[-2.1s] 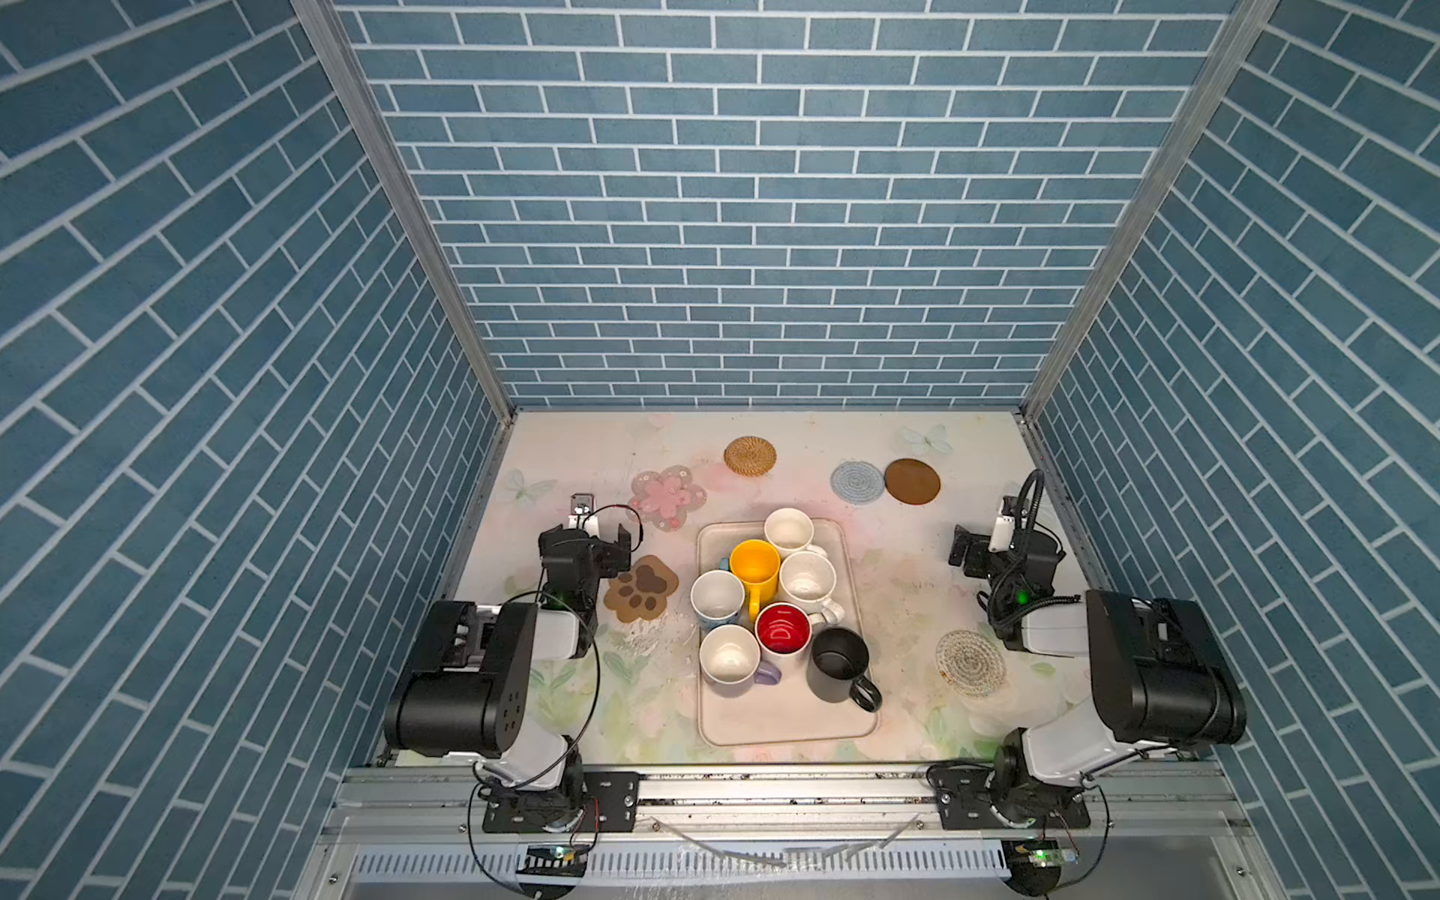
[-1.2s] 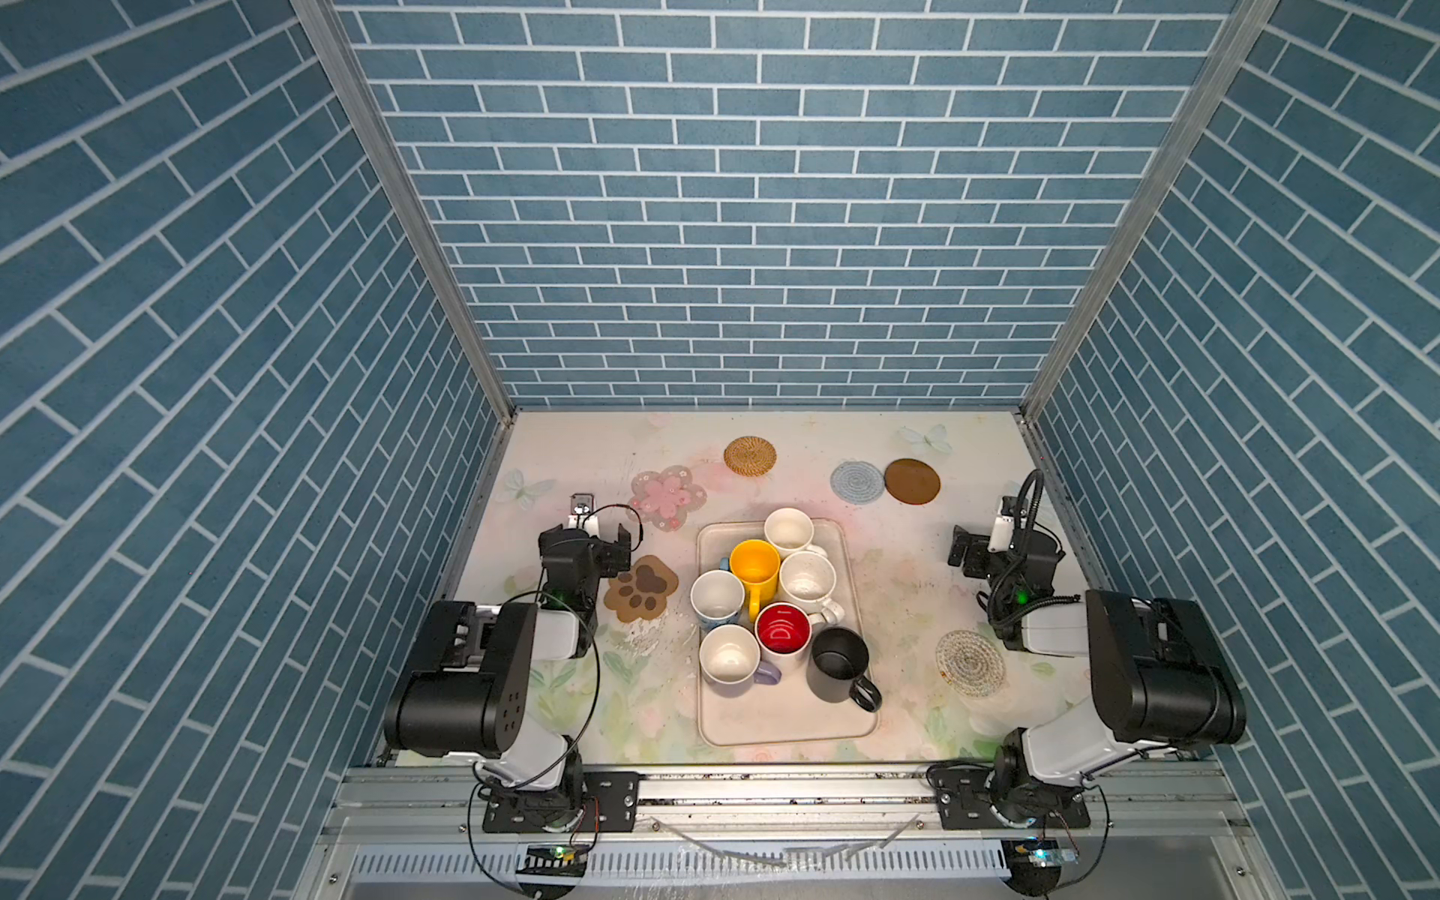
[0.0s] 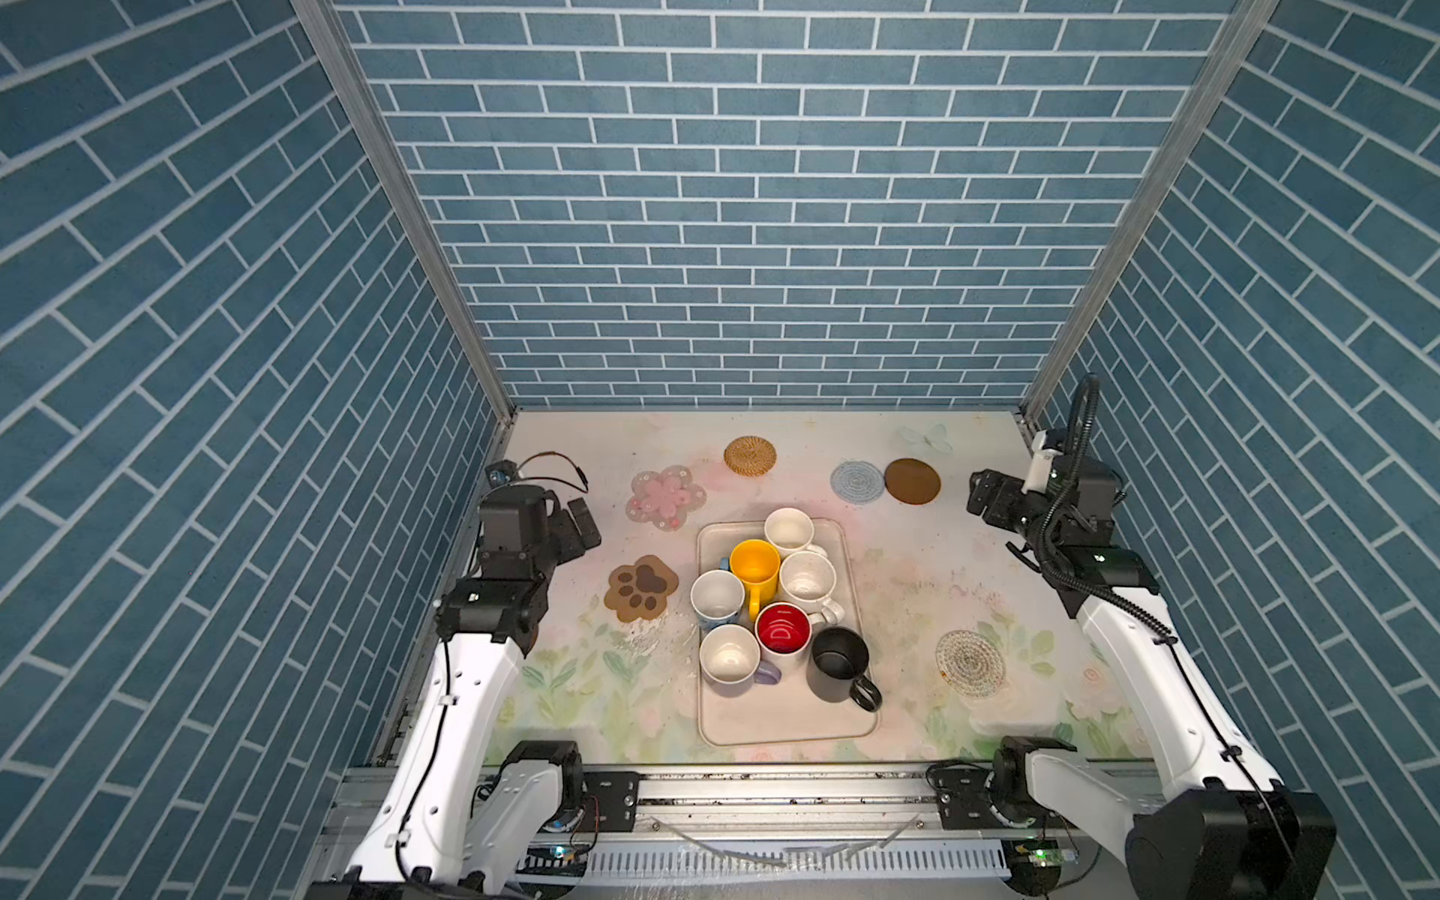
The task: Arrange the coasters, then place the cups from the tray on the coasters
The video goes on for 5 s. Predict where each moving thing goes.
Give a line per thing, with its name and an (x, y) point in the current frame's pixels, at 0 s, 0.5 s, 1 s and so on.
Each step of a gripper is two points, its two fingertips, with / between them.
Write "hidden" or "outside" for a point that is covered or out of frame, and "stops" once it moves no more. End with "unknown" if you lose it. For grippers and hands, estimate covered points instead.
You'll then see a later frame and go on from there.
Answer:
brown paw-shaped coaster: (641, 587) (641, 587) (641, 587) hidden (655, 535) stops
robot's left gripper: (518, 530)/(581, 507) (575, 598)/(630, 581) (609, 622)/(651, 610) (623, 621)/(665, 608) (626, 568)/(662, 551) (623, 549)/(654, 533) (602, 539)/(653, 518) (611, 498)/(668, 485) (620, 481)/(678, 472) (626, 478)/(685, 472) (631, 471)/(690, 467)
robot's right gripper: (974, 477)/(1024, 493) (917, 506)/(964, 516) (910, 503)/(956, 513) (905, 502)/(951, 512) (903, 503)/(949, 513) (895, 492)/(939, 503) (889, 457)/(933, 469) (889, 474)/(925, 494) (874, 463)/(901, 490) (865, 462)/(885, 492) (885, 458)/(904, 489)

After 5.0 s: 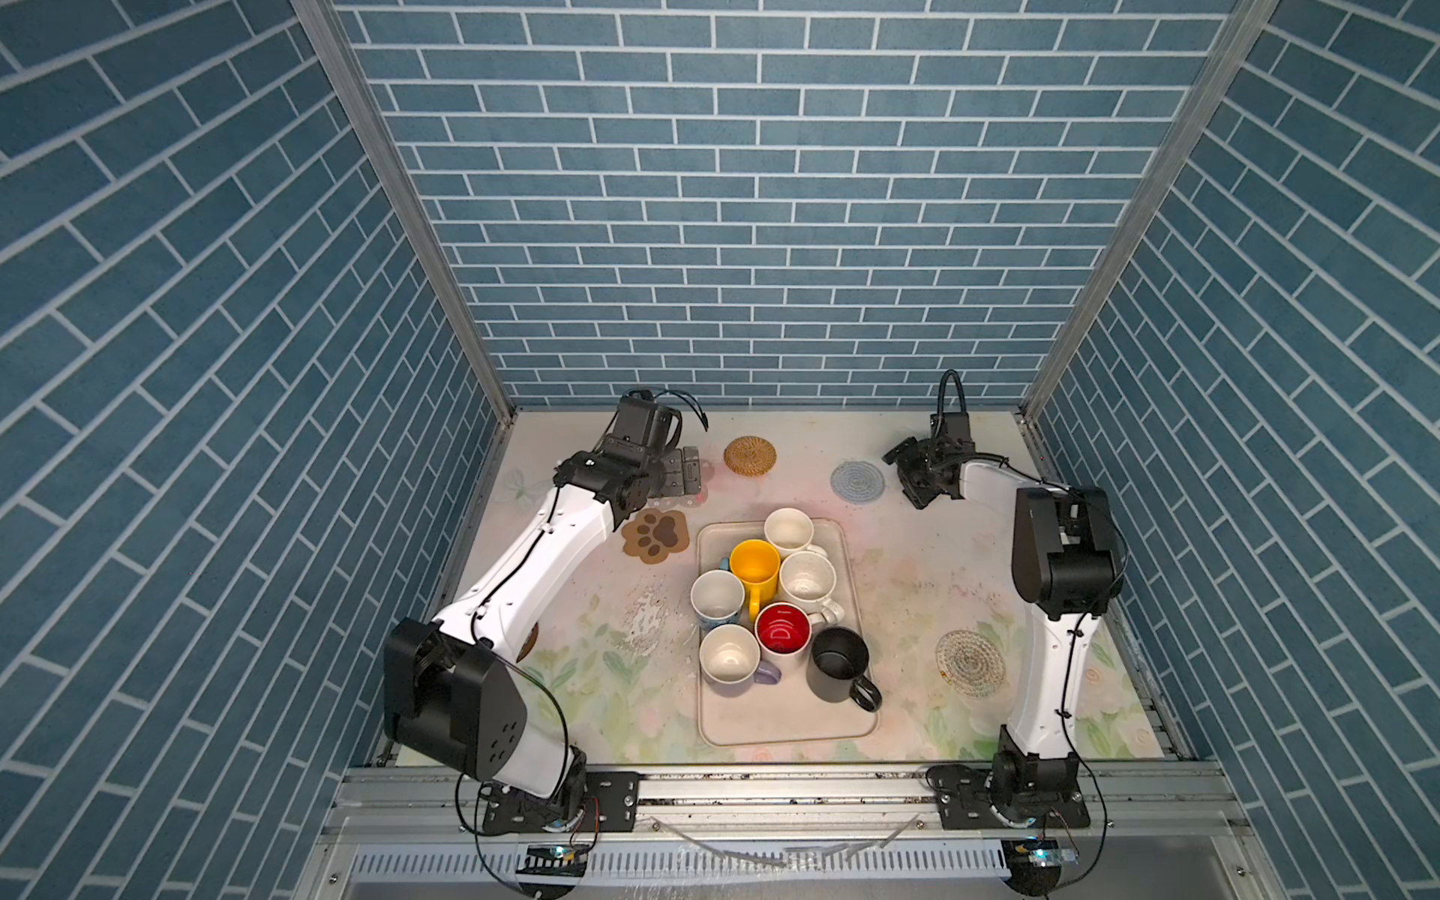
dark brown round coaster: (920, 475) (934, 466) (934, 466) (939, 468) (954, 468) stops
light blue round coaster: (857, 481) (857, 481) (857, 481) (857, 481) (857, 481) (857, 481) (857, 481) (858, 481) (859, 481) (882, 480) (902, 475)
robot's left gripper: (631, 471)/(690, 467) (639, 474)/(697, 472) (640, 469)/(698, 469) (639, 478)/(697, 479) (643, 482)/(700, 483) (633, 484)/(692, 486) (599, 534)/(663, 533) (576, 575)/(643, 572) (584, 580)/(650, 578) (589, 577)/(654, 576) (597, 569)/(661, 568)
robot's right gripper: (885, 458)/(904, 489) (911, 458)/(928, 489) (880, 450)/(901, 479) (884, 431)/(904, 460) (909, 442)/(928, 474) (901, 451)/(929, 473) (869, 449)/(887, 454) (845, 475)/(864, 479) (849, 476)/(870, 479) (874, 474)/(896, 478) (892, 469)/(914, 473)

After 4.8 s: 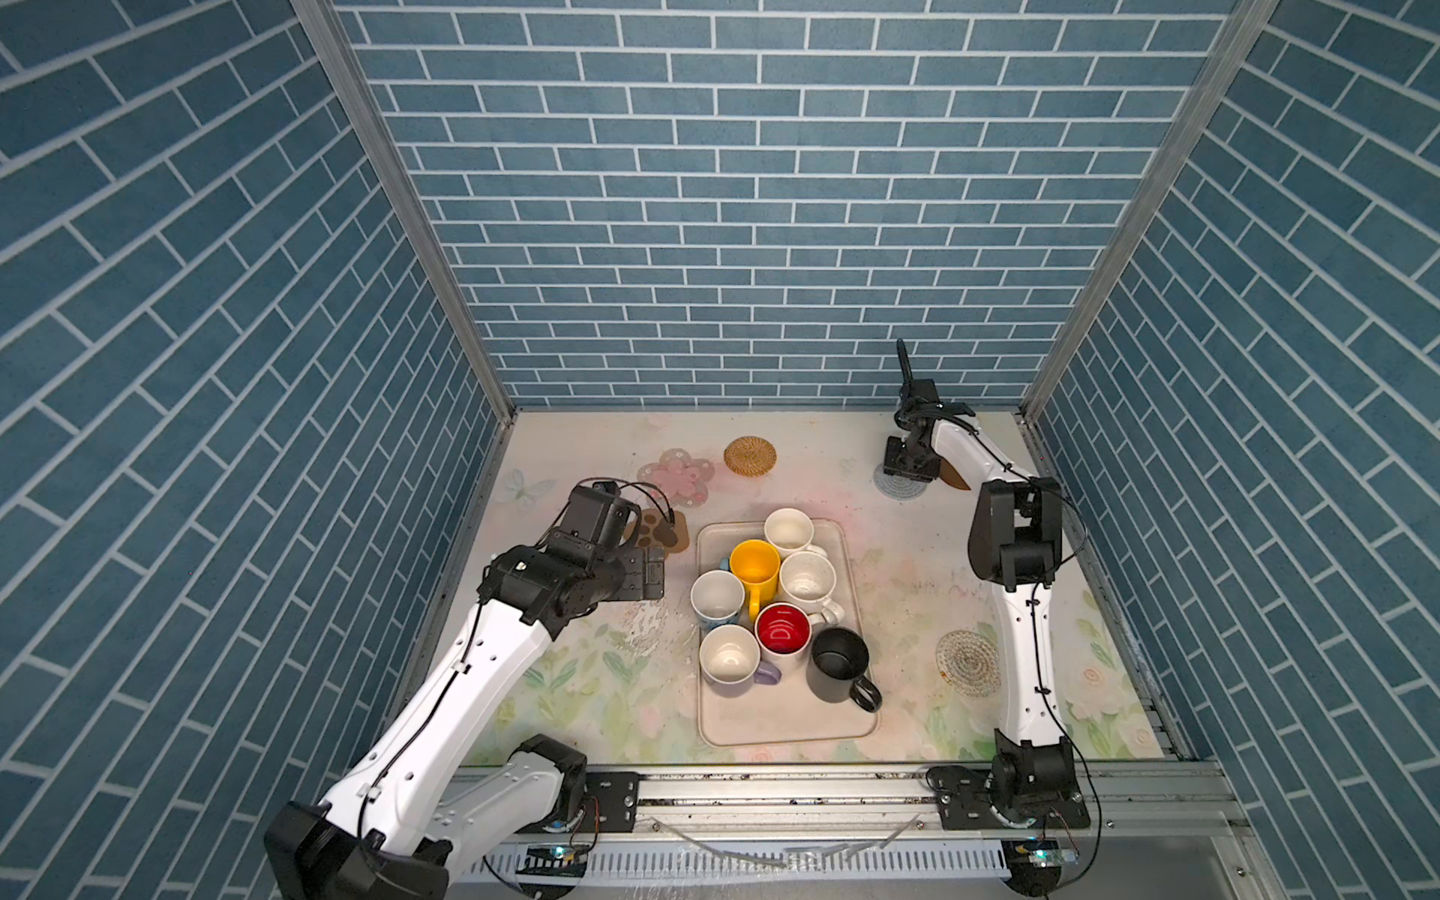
robot's left gripper: (595, 570)/(659, 569) (598, 569)/(662, 567) (602, 555)/(666, 553) (624, 496)/(674, 496) (688, 442)/(729, 443) (727, 450)/(759, 449) (739, 461)/(768, 456) (758, 463)/(787, 456) (792, 471)/(820, 464) (776, 411)/(822, 403) (688, 390)/(747, 388)
robot's right gripper: (889, 472)/(911, 476) (898, 464)/(919, 468) (895, 458)/(918, 463) (880, 418)/(906, 423) (886, 412)/(915, 418) (876, 444)/(902, 451) (872, 444)/(897, 452) (870, 448)/(895, 456) (870, 452)/(895, 460) (861, 438)/(883, 448) (801, 429)/(817, 439)

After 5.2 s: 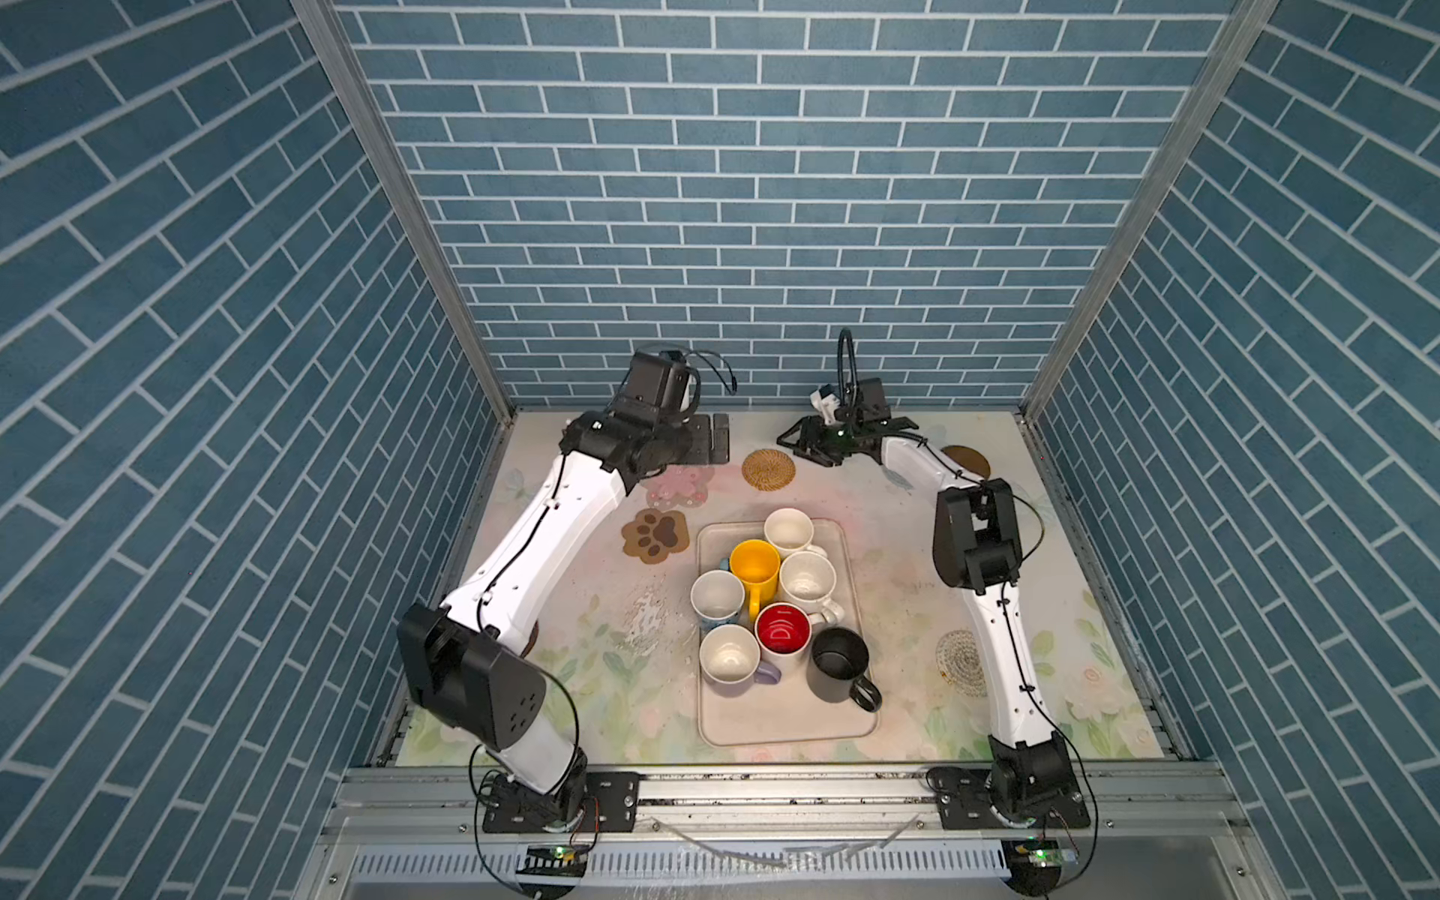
tan woven round coaster: (767, 468) (770, 468) (798, 464) (827, 466) (857, 470) stops
pale speckled round coaster: (970, 659) (970, 659) (970, 659) (970, 659) (970, 659) (970, 659) (970, 659) (966, 655) (956, 644) (927, 605) (886, 547)
robot's left gripper: (667, 435)/(726, 434) (637, 486)/(697, 486) (633, 499)/(693, 499) (633, 505)/(693, 504) (635, 509)/(694, 507) (636, 511)/(695, 509) (651, 516)/(710, 514) (677, 553)/(734, 558) (671, 562)/(730, 565) (665, 558)/(725, 562) (650, 538)/(711, 539)
robot's right gripper: (776, 441)/(791, 451) (755, 452)/(770, 461) (777, 451)/(796, 458) (824, 449)/(845, 455) (835, 457)/(857, 464) (837, 449)/(859, 456) (877, 448)/(905, 456) (928, 594)/(961, 606) (930, 641)/(965, 660) (886, 587)/(915, 605) (847, 523)/(870, 538)

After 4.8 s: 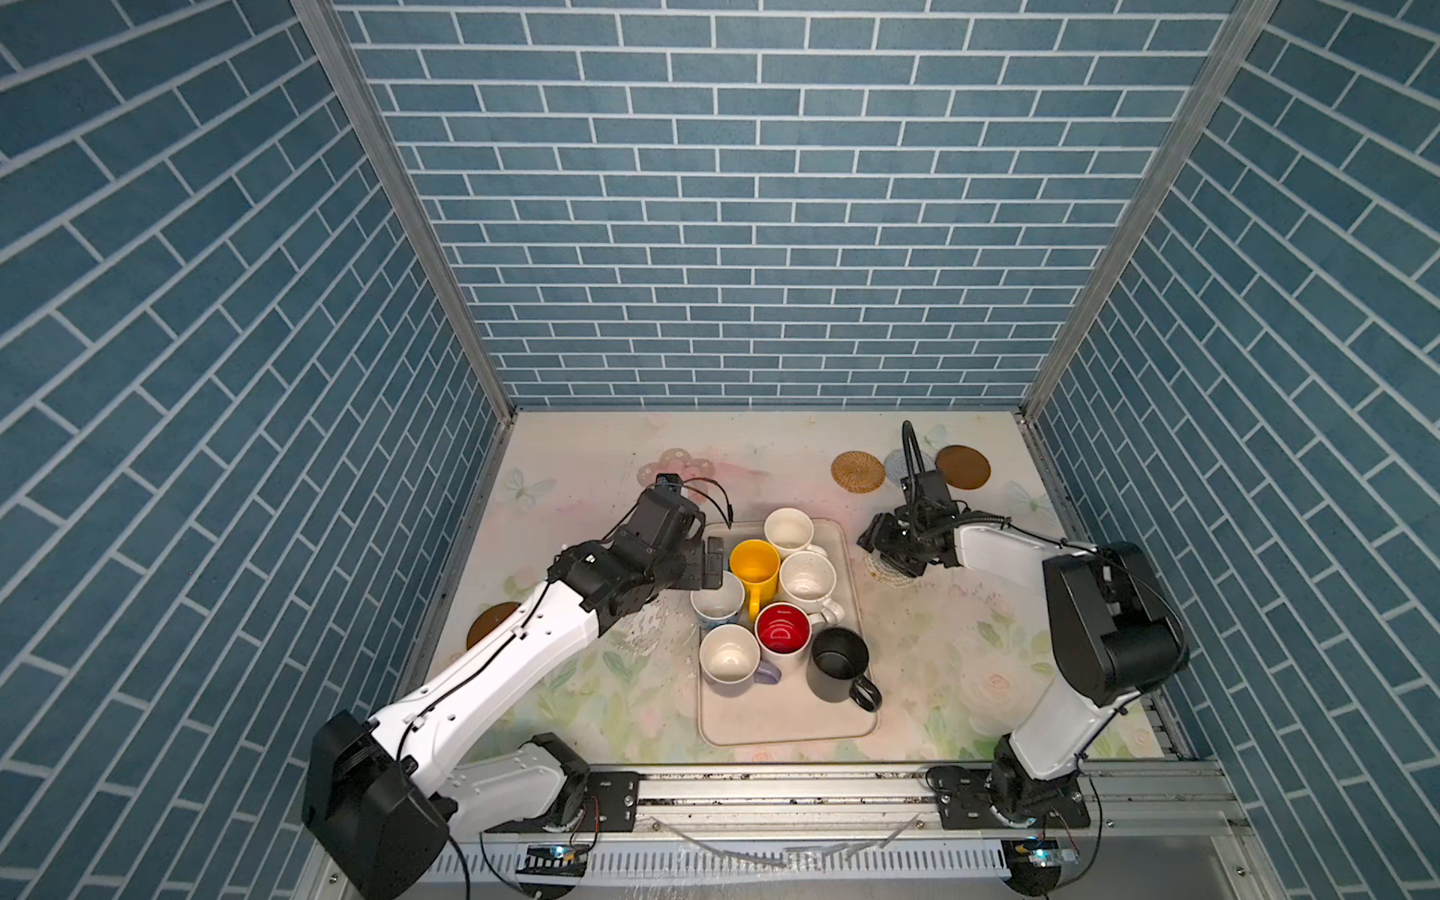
pale speckled round coaster: (893, 556) (875, 533) (875, 533) (875, 533) (875, 530) (875, 529) (875, 529) (875, 529) (862, 522) (835, 504) (812, 486)
robot's left gripper: (659, 552)/(719, 555) (645, 522)/(706, 522) (645, 515)/(705, 516) (642, 540)/(701, 540) (637, 543)/(697, 543) (636, 544)/(697, 543) (638, 533)/(698, 532) (646, 524)/(705, 524) (639, 517)/(699, 517) stops
robot's right gripper: (861, 543)/(886, 560) (844, 516)/(867, 530) (858, 505)/(872, 512) (850, 582)/(860, 586) (845, 586)/(846, 586) (832, 578)/(833, 578) (847, 559)/(860, 563) (869, 537)/(883, 543) (846, 514)/(859, 521) (820, 497)/(832, 504) (801, 480)/(812, 486)

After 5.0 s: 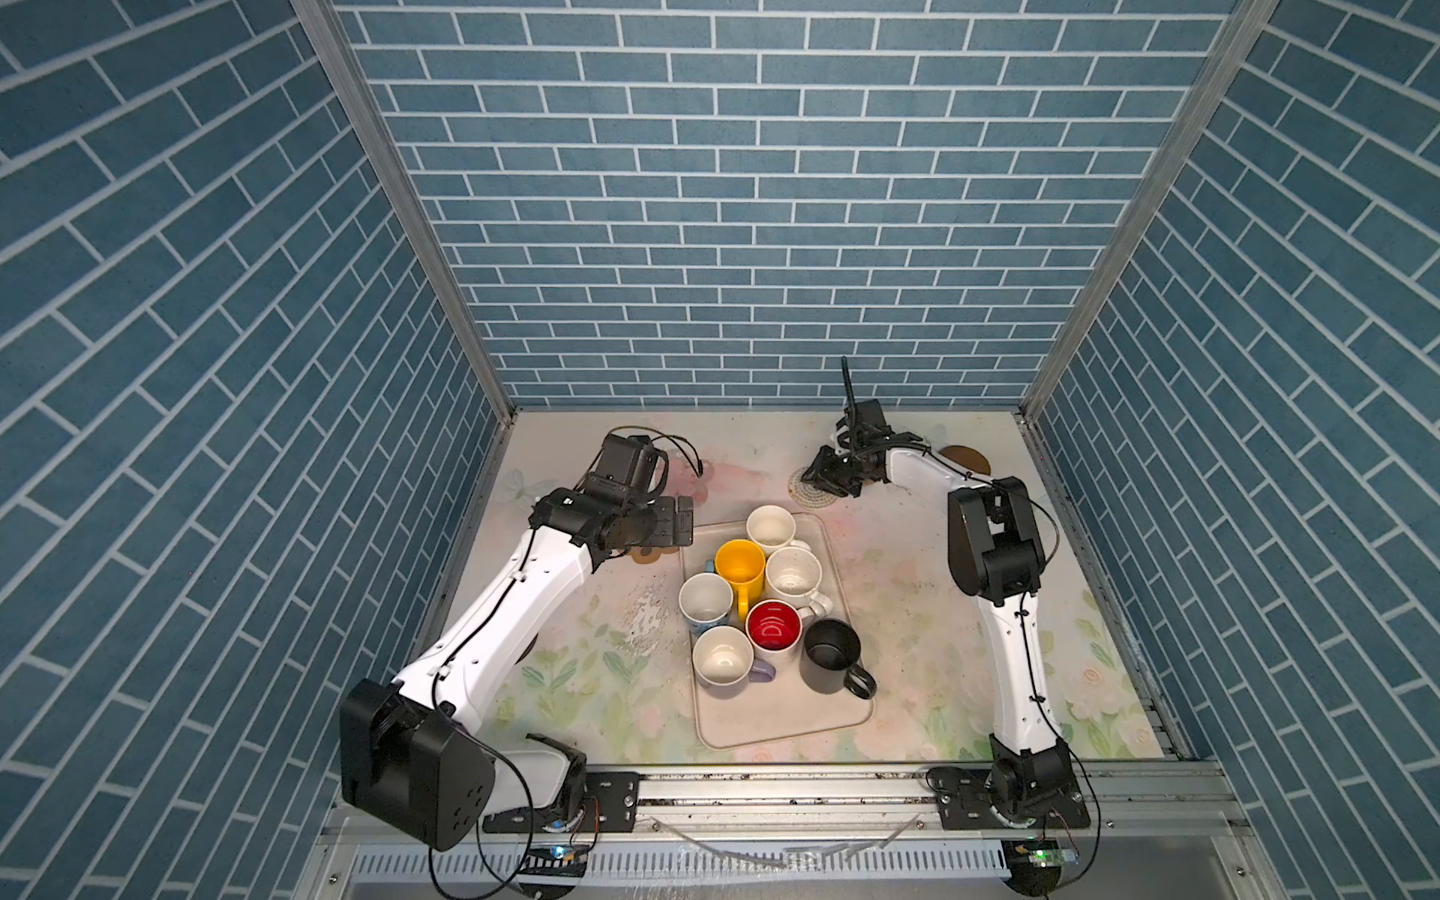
robot's left gripper: (629, 520)/(688, 520) (623, 520)/(683, 519) (617, 524)/(677, 523) (610, 518)/(671, 518) (636, 504)/(683, 507) (629, 503)/(682, 507) (612, 495)/(665, 495) (599, 490)/(647, 482) (601, 500)/(641, 488) (622, 496)/(656, 479) (644, 479)/(674, 462)
robot's right gripper: (801, 480)/(812, 486) (792, 462)/(803, 468) (785, 451)/(800, 460) (794, 419)/(815, 430) (830, 452)/(858, 462) (842, 478)/(872, 487) (842, 485)/(871, 493) (835, 484)/(864, 493) (828, 454)/(857, 463) (828, 462)/(857, 470) (830, 469)/(860, 477)

